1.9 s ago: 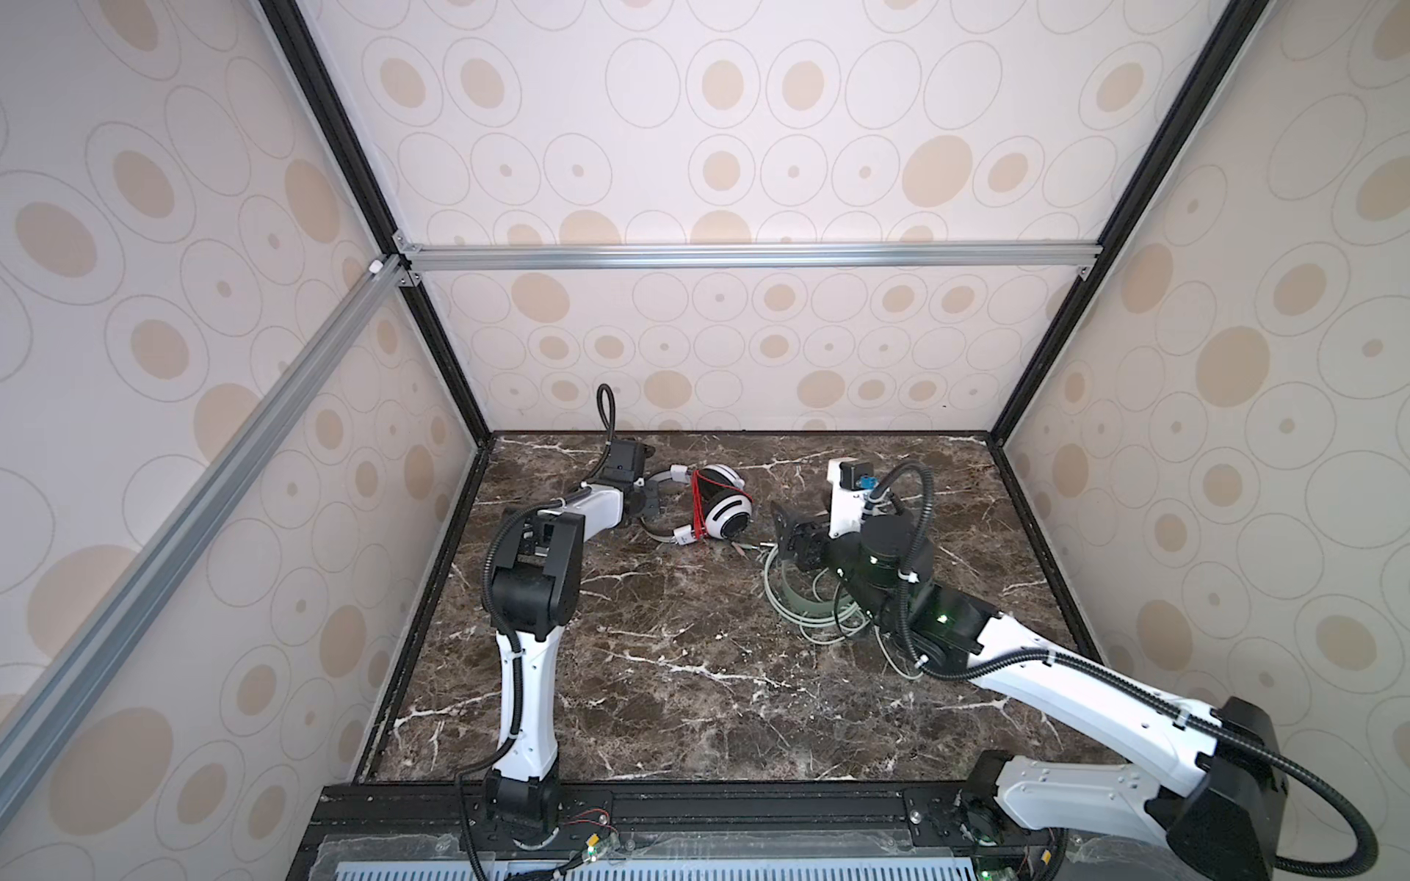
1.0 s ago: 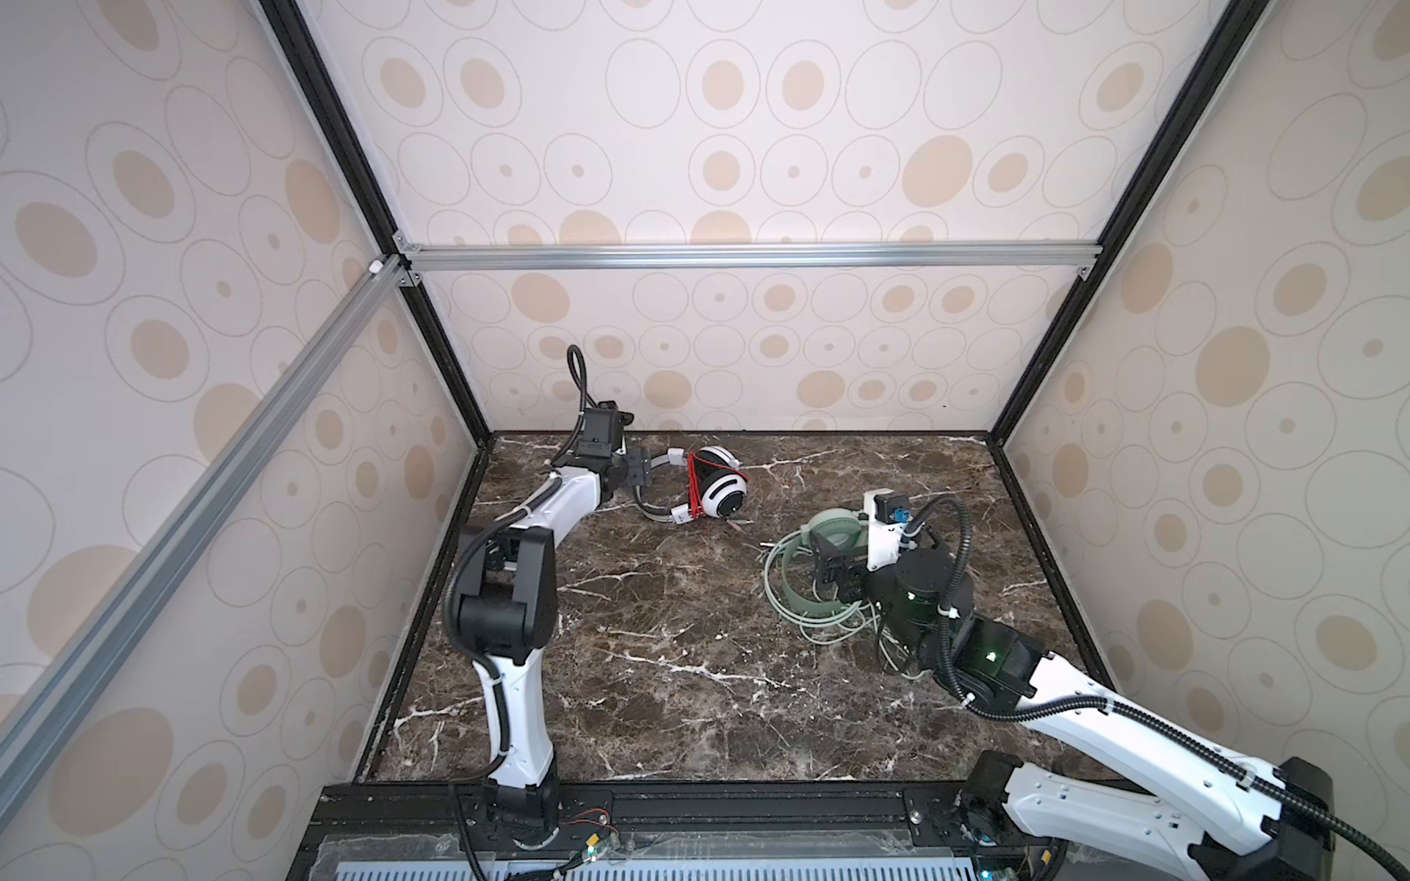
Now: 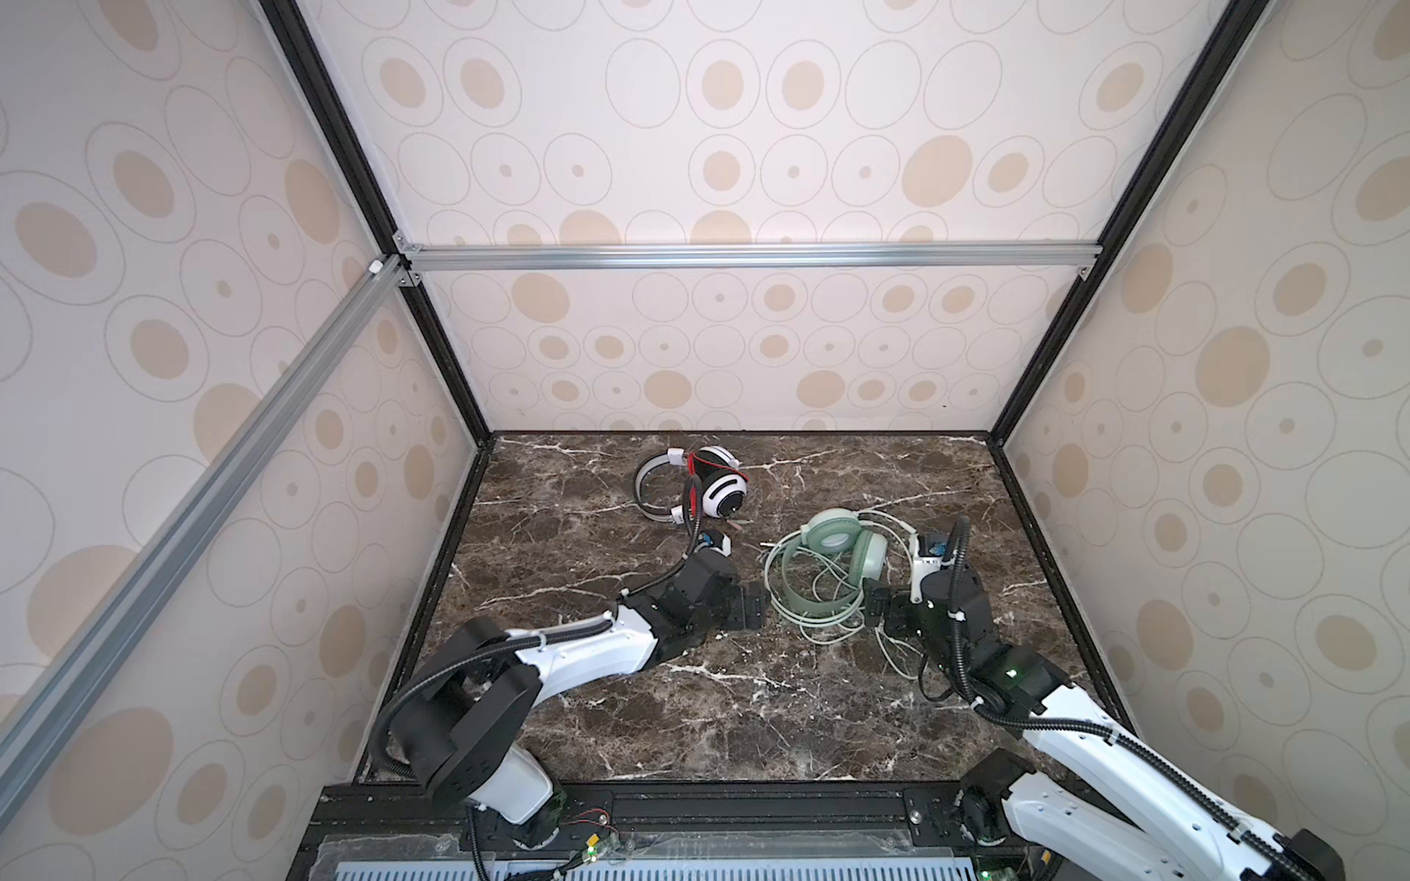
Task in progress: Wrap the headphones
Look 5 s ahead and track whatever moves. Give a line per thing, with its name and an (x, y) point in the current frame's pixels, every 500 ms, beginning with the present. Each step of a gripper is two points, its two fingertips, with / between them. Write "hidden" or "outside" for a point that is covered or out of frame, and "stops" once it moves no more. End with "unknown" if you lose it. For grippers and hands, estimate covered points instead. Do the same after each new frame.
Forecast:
mint green headphones with cable: (828, 573) (828, 573) (833, 574) (831, 576) (793, 561) (768, 589) (743, 632) stops
left gripper: (767, 595)/(762, 626) (808, 575)/(803, 598) (812, 577)/(807, 592) (797, 573)/(793, 584) (755, 540)/(750, 551) (716, 563)/(711, 574) (696, 603)/(690, 614) (701, 577)/(694, 603) (707, 606)/(694, 637) (702, 609)/(690, 633) (697, 613)/(687, 628)

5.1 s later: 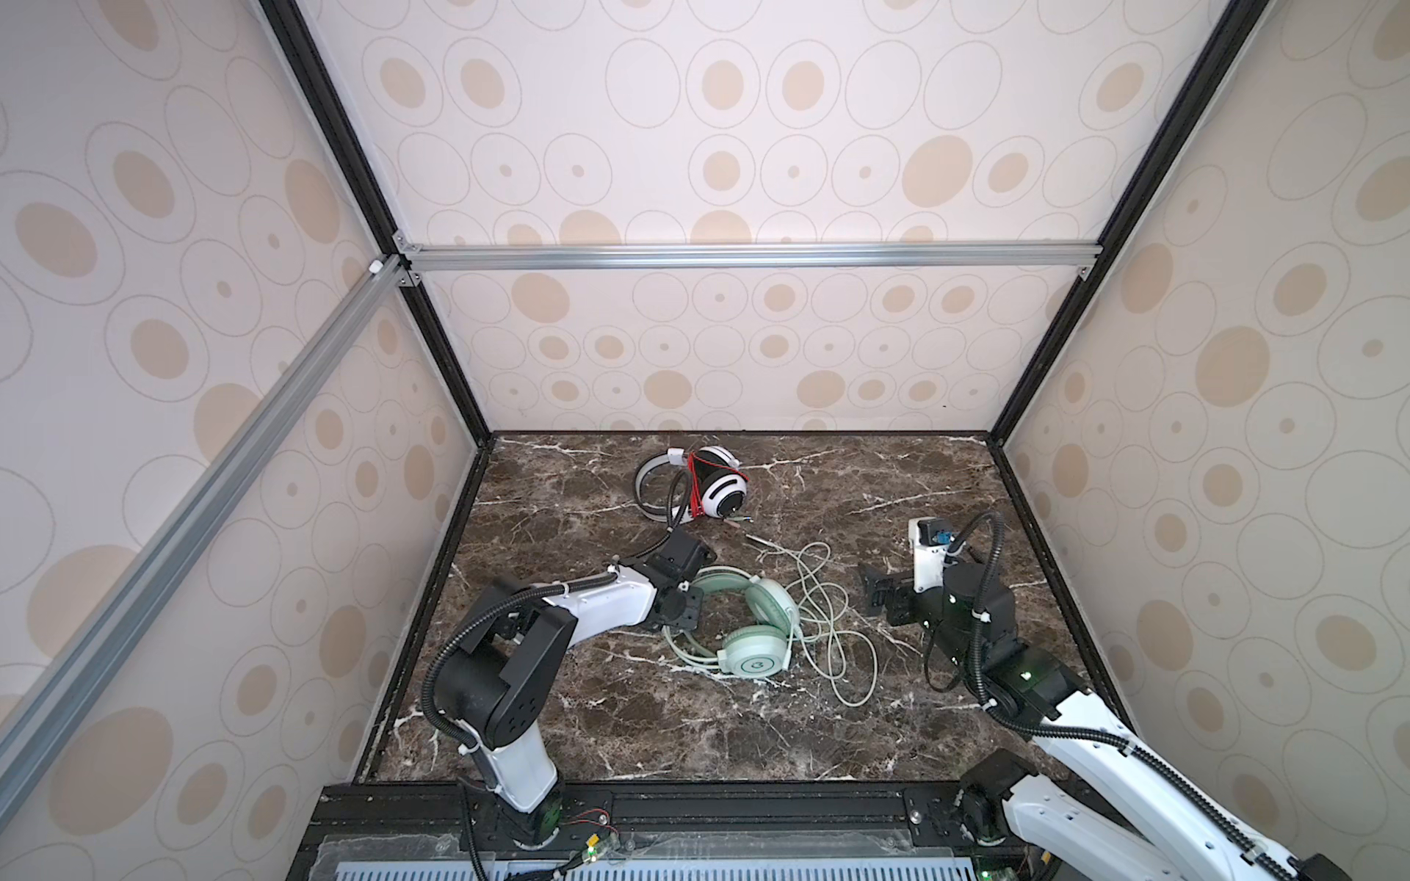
mint green headphones with cable: (734, 626) (732, 604) (736, 549) (742, 499) (752, 480) (760, 469) (759, 467) (756, 467) (751, 471) (745, 476) (740, 480)
left gripper: (696, 614)/(687, 626) (690, 585)/(683, 596) (686, 523)/(681, 534) (686, 472)/(681, 484) (687, 452)/(683, 465) (690, 440)/(685, 454) (689, 438)/(685, 452) (687, 438)/(683, 452) (686, 443)/(682, 457) stops
right gripper: (861, 568)/(864, 608) (857, 579)/(863, 618) (847, 580)/(839, 624) (834, 568)/(805, 617) (810, 572)/(785, 617) (775, 599)/(793, 632) (773, 608)/(791, 638) (771, 634)/(791, 661) (779, 634)/(794, 656) (787, 633)/(797, 650) (795, 632)/(800, 645)

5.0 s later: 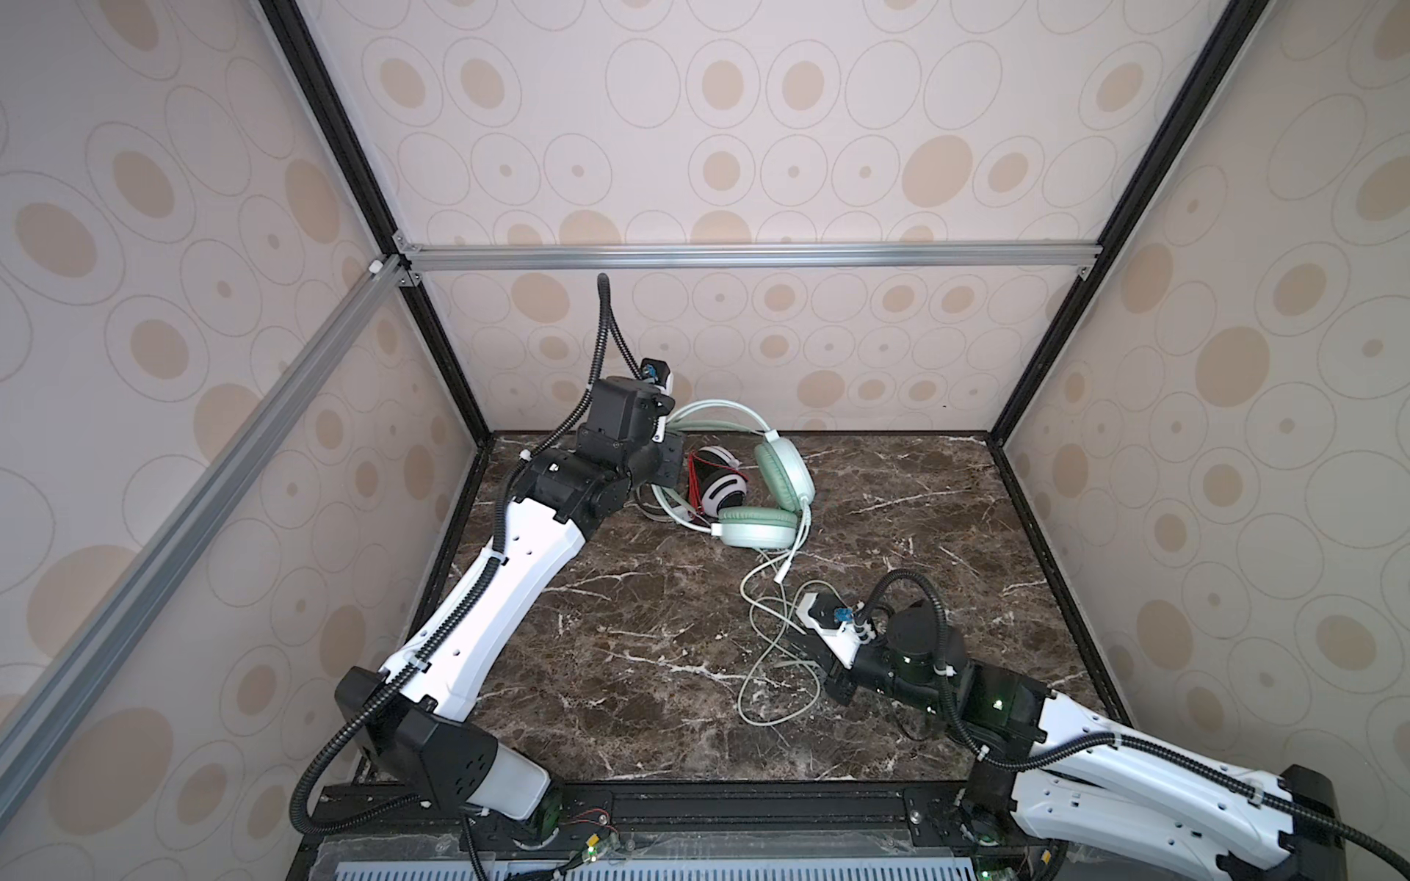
mint green headphones with cable: (740, 480) (728, 521) (729, 564) (739, 599) (744, 610) (755, 588) (769, 553) (773, 507) (764, 461) (755, 433) (747, 457)
left gripper: (683, 454)/(679, 467) (680, 499)/(676, 511) (675, 532)/(670, 543) (673, 556)/(668, 567) (678, 561)/(673, 572) (687, 535)/(683, 548) (698, 500)/(694, 515) (697, 469)/(693, 485) (686, 442)/(683, 457) (678, 432)/(678, 446) (679, 461)/(678, 474)
right gripper: (795, 632)/(800, 645) (807, 629)/(811, 636) (811, 595)/(816, 601) (808, 550)/(813, 557) (807, 549)/(811, 555) (821, 566)/(825, 573) (822, 588)/(827, 595) (804, 590)/(808, 597) (777, 585)/(781, 591) (757, 601)/(761, 608) (746, 624)/(750, 631)

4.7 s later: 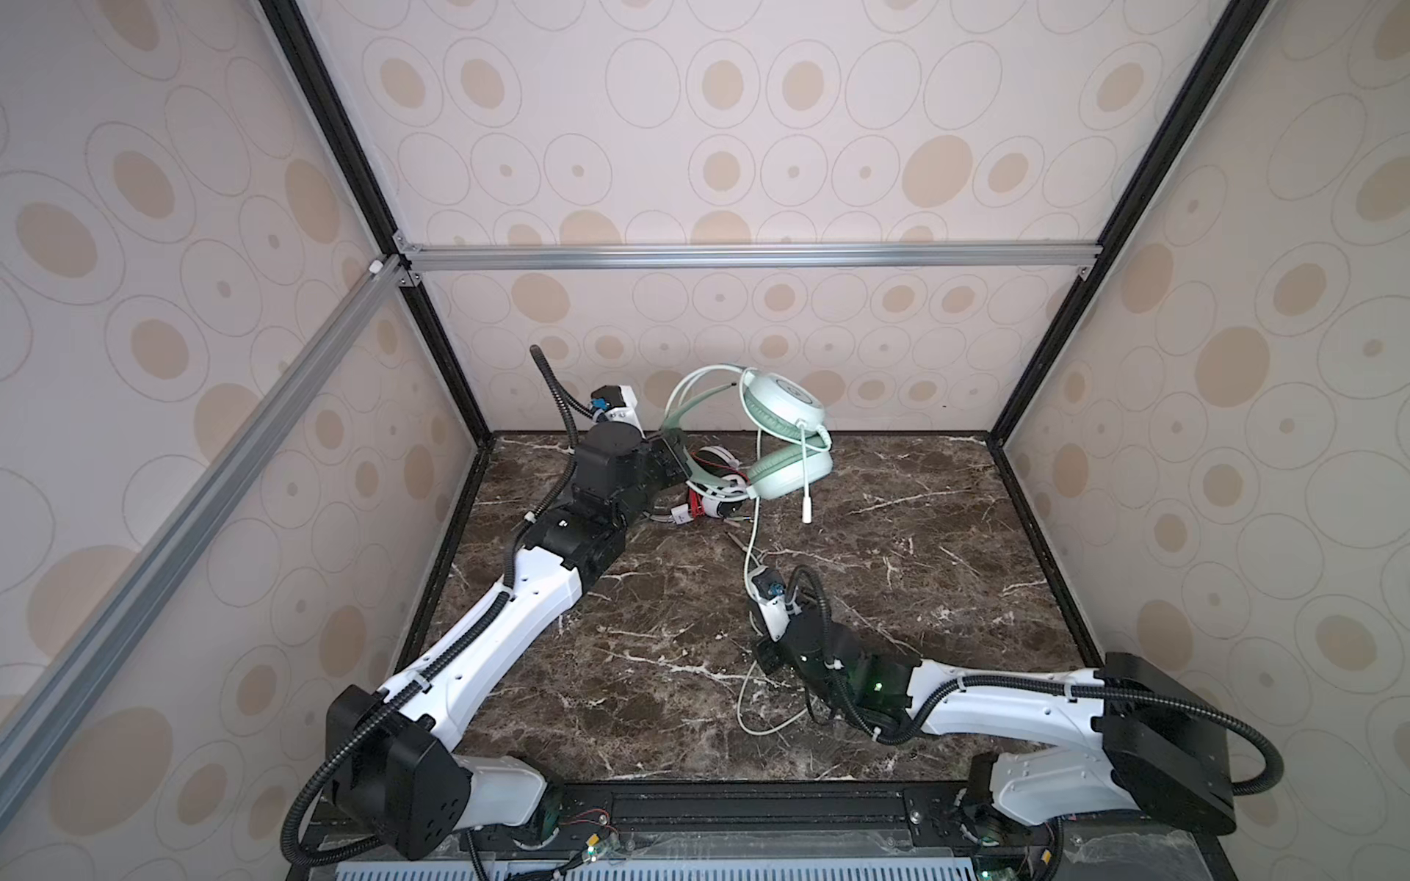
mint green headphones with cable: (754, 436) (742, 470) (734, 507) (739, 543) (741, 546) (734, 533) (726, 520) (731, 527) (742, 561) (746, 589) (753, 592)
left gripper: (679, 443)/(679, 456) (679, 473)/(677, 487) (681, 508)/(679, 521) (693, 551)/(691, 562) (697, 551)/(693, 562) (692, 540)/(691, 551) (686, 529)/(688, 540) (690, 531)/(692, 542) (704, 549)/(703, 560) (708, 565)/(703, 576) (711, 562)/(706, 574)
right gripper: (751, 617)/(756, 623) (743, 629)/(747, 636) (739, 639)/(743, 646) (748, 641)/(752, 648) (743, 640)/(748, 647) (748, 638)/(752, 644) (753, 635)/(757, 641) (763, 629)/(768, 636) (783, 622)/(787, 629) (798, 613)/(802, 620) (823, 591)/(828, 597)

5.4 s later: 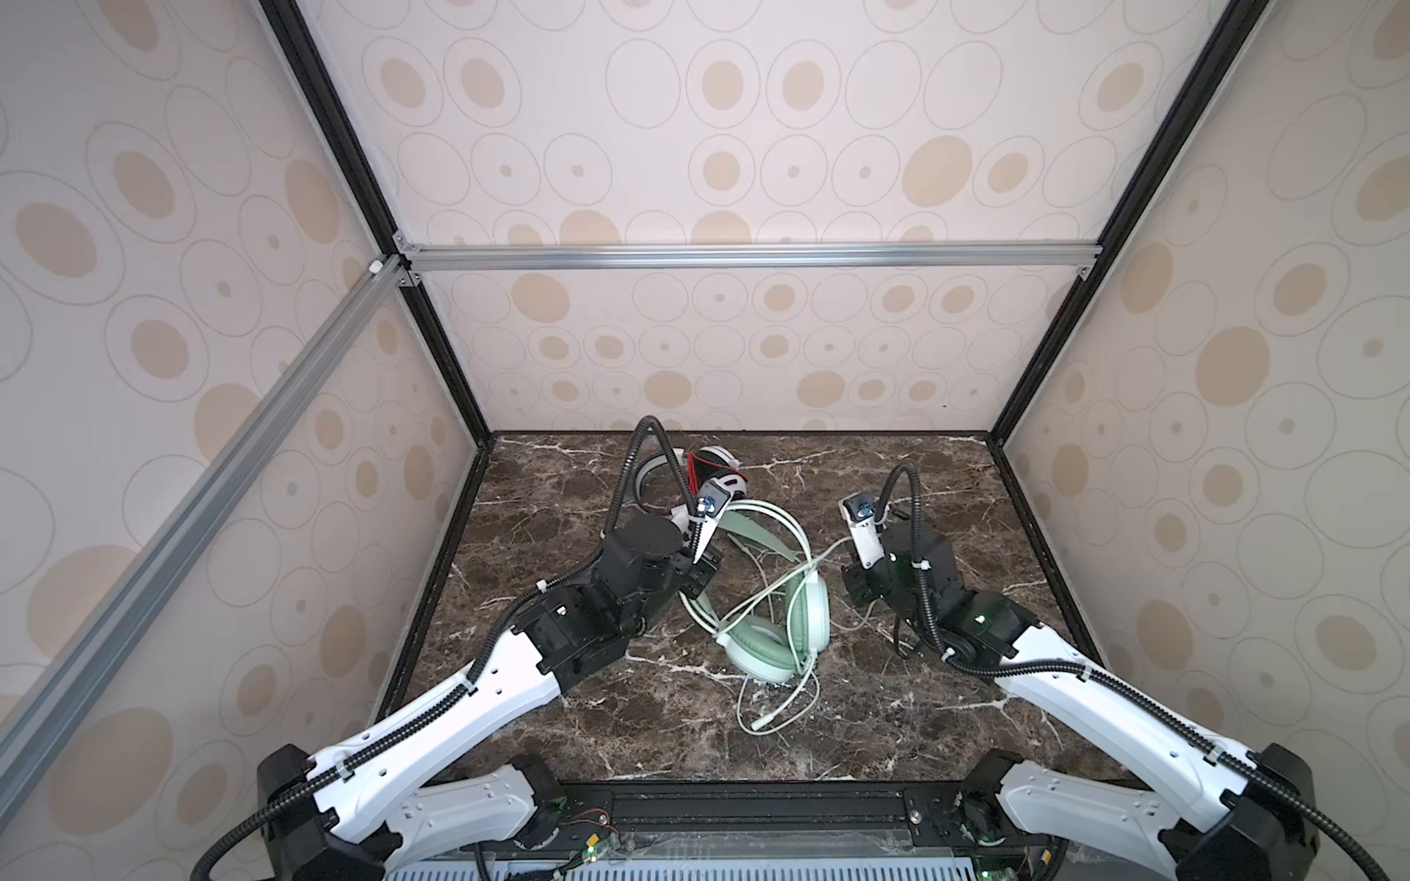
mint green headphones with cable: (758, 595) (797, 562) (820, 531) (827, 496) (827, 478) (808, 436) (788, 436) (772, 479) (757, 522) (747, 575) (751, 623)
left gripper: (714, 559)/(707, 573) (734, 502)/(729, 518) (738, 471)/(736, 487) (741, 435)/(739, 451) (739, 419)/(736, 435) (716, 399)/(716, 414) (705, 414)/(707, 429) (709, 462)/(711, 475) (713, 510)/(715, 522) (714, 559)/(709, 570) (712, 588)/(705, 599)
right gripper: (844, 573)/(848, 579) (859, 573)/(864, 579) (842, 592)/(846, 599) (802, 575)/(807, 582) (783, 566)/(787, 572) (772, 569)/(776, 576) (772, 595)/(776, 602) (780, 633)/(785, 640) (789, 671)/(794, 677) (813, 648)/(817, 654) (831, 621)/(835, 628)

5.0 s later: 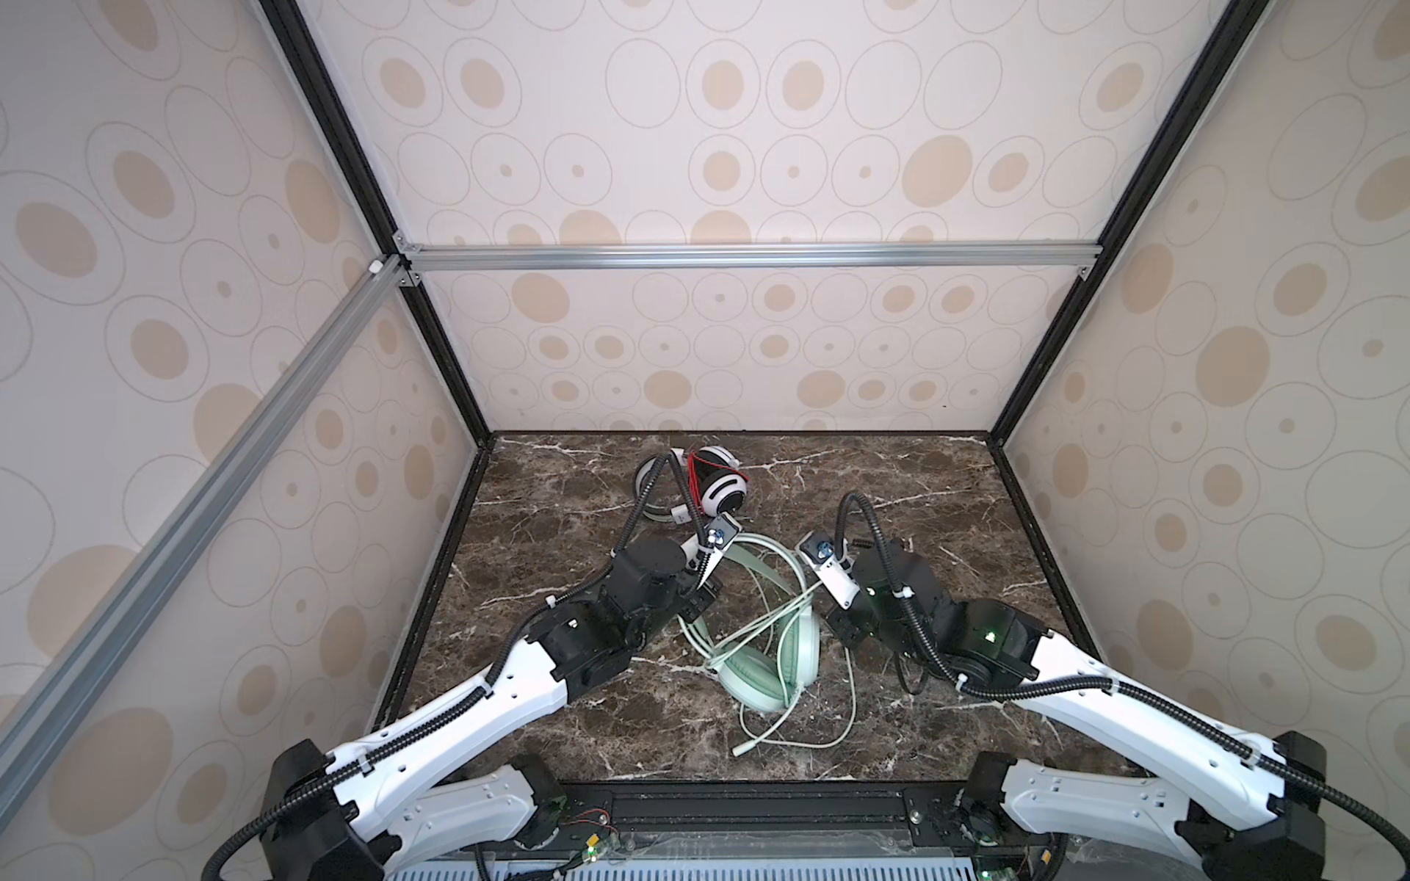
mint green headphones with cable: (751, 623) (754, 628) (779, 597) (806, 566) (831, 530) (830, 480) (818, 456) (805, 432) (774, 413) (736, 413) (718, 463)
left gripper: (712, 588)/(705, 599) (714, 586)/(707, 597) (727, 538)/(722, 552) (741, 492)/(736, 507) (750, 452)/(746, 467) (742, 416)/(740, 431) (726, 401)/(726, 417) (711, 387)/(713, 402) (691, 390)/(693, 406) (672, 416)/(674, 431) (672, 469)/(672, 482)
right gripper: (831, 621)/(835, 628) (842, 592)/(846, 599) (853, 586)/(857, 593) (860, 585)/(865, 591) (842, 592)/(846, 599) (785, 573)/(789, 580) (763, 566)/(768, 572) (742, 558)/(746, 565) (730, 591)/(734, 598) (724, 652)/(728, 659) (720, 707)/(725, 714)

